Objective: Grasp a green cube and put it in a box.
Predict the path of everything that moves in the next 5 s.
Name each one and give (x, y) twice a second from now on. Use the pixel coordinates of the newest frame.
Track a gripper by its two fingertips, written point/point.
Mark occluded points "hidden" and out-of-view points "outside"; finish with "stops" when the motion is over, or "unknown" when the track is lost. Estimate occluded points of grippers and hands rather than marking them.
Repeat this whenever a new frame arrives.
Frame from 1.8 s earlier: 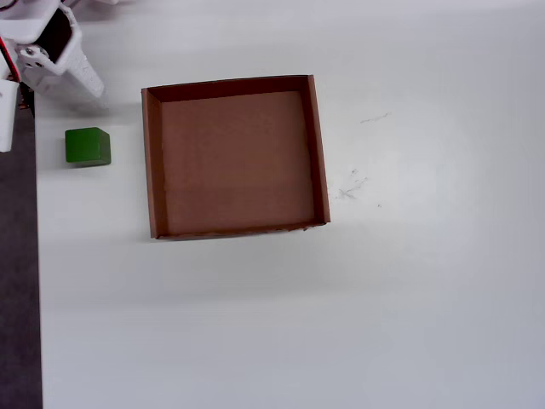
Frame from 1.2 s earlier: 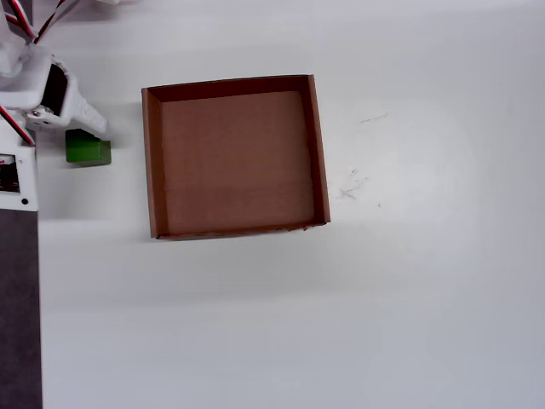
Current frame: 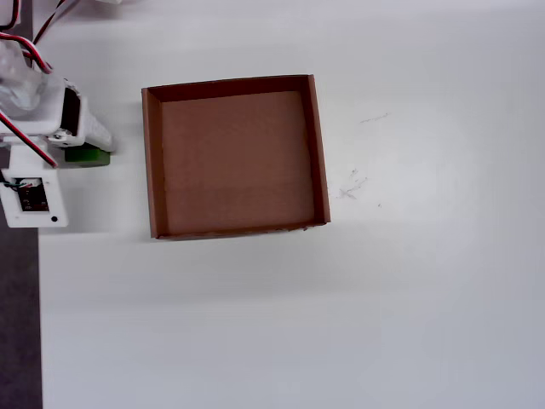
green cube: (88, 147) (95, 137) (102, 128) (126, 129) (156, 139) hidden hidden hidden hidden (204, 140) (204, 140)
gripper: (67, 162)/(86, 167) (67, 163)/(77, 166) (75, 146)/(86, 148) (113, 140)/(125, 140) (174, 167)/(185, 165) (196, 151)/(207, 147) (206, 156)/(216, 152) (211, 154)/(220, 150) (213, 157)/(230, 151) (167, 161)/(190, 157) (67, 93)/(88, 100)

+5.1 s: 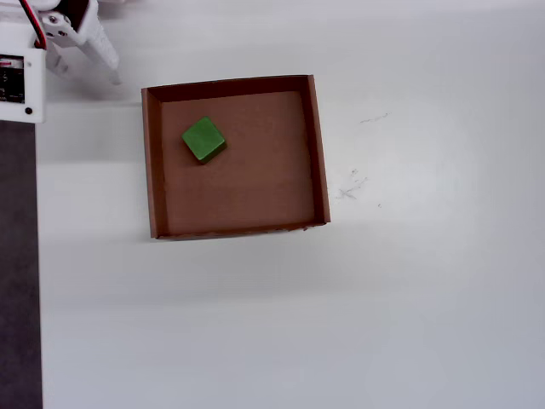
gripper: (65, 79)/(86, 86) (62, 68)/(80, 77) (65, 68)/(82, 77) stops

